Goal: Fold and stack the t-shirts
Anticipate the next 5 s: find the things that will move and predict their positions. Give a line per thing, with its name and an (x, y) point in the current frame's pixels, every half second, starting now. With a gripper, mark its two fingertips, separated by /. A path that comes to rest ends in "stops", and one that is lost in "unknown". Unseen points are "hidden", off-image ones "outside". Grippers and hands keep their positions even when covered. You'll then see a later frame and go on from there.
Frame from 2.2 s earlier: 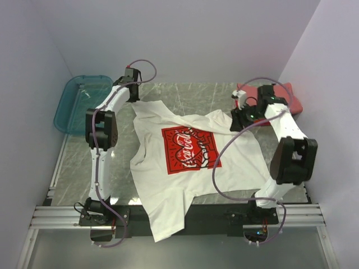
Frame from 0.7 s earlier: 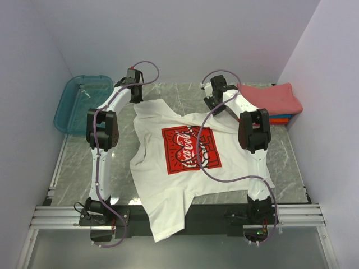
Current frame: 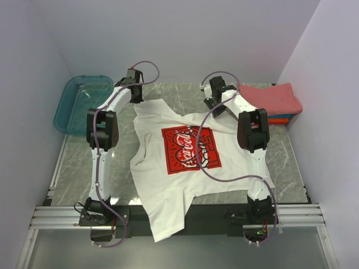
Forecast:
white Coca-Cola t-shirt: (190, 159) (190, 159) (190, 156) (183, 148) (183, 147) (183, 144) stops
robot's left gripper: (138, 103)/(138, 103) (138, 101)/(138, 101) (130, 92)/(130, 92) (124, 76)/(124, 76) (126, 80)/(126, 80) (125, 77)/(125, 77) (125, 76)/(125, 76) (121, 74)/(131, 71) (120, 87)/(131, 83) (133, 129)/(142, 127) (127, 128)/(135, 126)
robot's right gripper: (214, 117)/(217, 116) (218, 109)/(218, 108) (221, 99)/(221, 99) (224, 90)/(224, 90) (230, 89)/(230, 89) (229, 86)/(229, 86) (230, 85)/(230, 85) (226, 82)/(234, 75) (206, 111)/(213, 101) (203, 135)/(208, 128) (203, 136)/(208, 129)

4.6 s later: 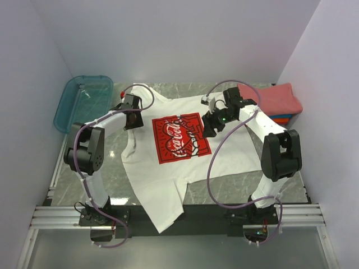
robot's left gripper: (131, 127)/(139, 125) (126, 130)/(132, 128) (127, 131)/(133, 129) (130, 133)/(131, 132) (120, 127)/(120, 127) (110, 139)/(115, 136) (119, 149)/(128, 142) (147, 192)/(156, 185) (144, 196)/(156, 191) (137, 206)/(149, 201) (143, 206)/(143, 206)
robot's right gripper: (203, 136)/(208, 129) (202, 136)/(208, 129) (202, 137)/(208, 130) (202, 137)/(208, 130) (202, 137)/(208, 130) (203, 137)/(209, 130) (232, 147)/(240, 141) (243, 161)/(251, 156) (243, 165)/(251, 159) (244, 162)/(253, 157) (249, 159)/(251, 158)

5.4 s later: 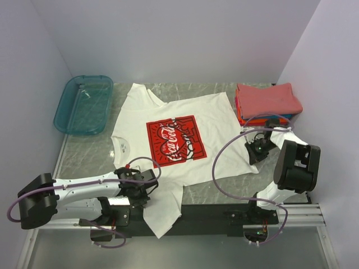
white Coca-Cola t-shirt: (177, 145) (181, 165) (183, 174) stops
robot's left gripper: (144, 207)/(144, 207) (141, 228)/(141, 228) (139, 227)/(158, 227) (142, 140)/(154, 134) (132, 94)/(136, 93) (132, 106)/(137, 106) (132, 106)/(137, 106) (137, 106)/(138, 107) (132, 110)/(132, 110) (128, 113)/(128, 113) (119, 106)/(119, 106)
robot's right gripper: (251, 164)/(251, 164) (261, 182)/(261, 182) (268, 186)/(272, 182) (238, 143)/(241, 139) (225, 115)/(229, 112) (225, 117)/(229, 115) (225, 115)/(230, 113) (226, 112)/(230, 110) (224, 110)/(228, 108) (230, 110)/(234, 108) (229, 111)/(233, 108)

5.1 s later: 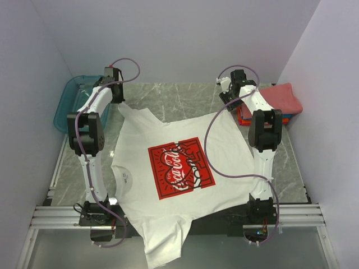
white Coca-Cola t-shirt: (181, 173) (178, 171) (178, 171) (178, 171) (178, 166) (179, 132) (179, 114) (177, 123) (176, 138) (176, 158) (175, 144)
robot's left gripper: (119, 103)/(119, 103) (118, 101)/(118, 101) (118, 102)/(118, 102) (119, 102)/(119, 102) (119, 102)/(119, 102) (113, 80)/(113, 80) (69, 39)/(69, 39) outside (35, 27)/(35, 27) (116, 83)/(116, 83) (123, 75)/(123, 75)
robot's right gripper: (229, 111)/(233, 108) (225, 111)/(230, 108) (222, 109)/(228, 105) (222, 110)/(226, 107) (224, 110)/(224, 110) (227, 91)/(227, 91) (280, 47)/(280, 47) (347, 58)/(347, 58) (316, 53)/(316, 53) (231, 85)/(231, 85) (220, 88)/(220, 88)

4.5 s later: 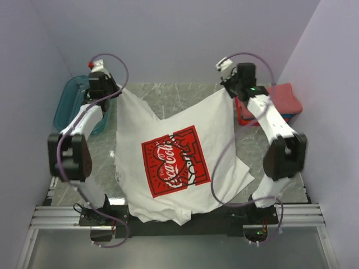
white Coca-Cola t-shirt: (176, 159) (175, 143) (176, 138) (176, 139) (176, 139) (177, 140) (177, 141) (178, 142) stops
robot's left gripper: (118, 87)/(118, 87) (123, 74)/(123, 74) (122, 77)/(122, 77) (118, 80)/(118, 80) (116, 90)/(116, 90) (115, 93)/(115, 93) (115, 99)/(115, 99) (116, 106)/(116, 106) (116, 109)/(116, 109) (117, 112)/(117, 112) (117, 112)/(117, 112)
robot's right gripper: (228, 88)/(228, 88) (220, 87)/(220, 87) (221, 86)/(221, 86) (226, 88)/(226, 88) (228, 91)/(228, 91) (230, 92)/(230, 92) (230, 93)/(230, 93) (230, 95)/(230, 95) (231, 95)/(231, 95) (231, 95)/(231, 95) (232, 98)/(232, 98)

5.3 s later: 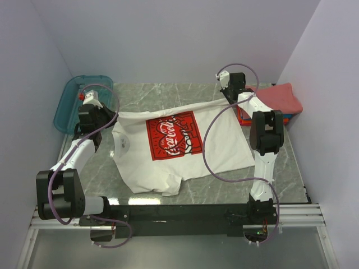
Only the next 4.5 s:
robot's left gripper: (117, 114)/(117, 114) (117, 114)/(117, 114) (120, 115)/(120, 115) (123, 124)/(123, 124) (116, 131)/(131, 124) (133, 121)/(143, 118) (135, 125)/(145, 125) (138, 127)/(140, 127) (141, 125)/(141, 125) (153, 144)/(161, 146)
robot's right gripper: (232, 98)/(232, 98) (235, 111)/(241, 106) (231, 108)/(237, 103) (229, 112)/(235, 108) (228, 112)/(234, 107) (222, 120)/(228, 115) (220, 124)/(226, 119) stops

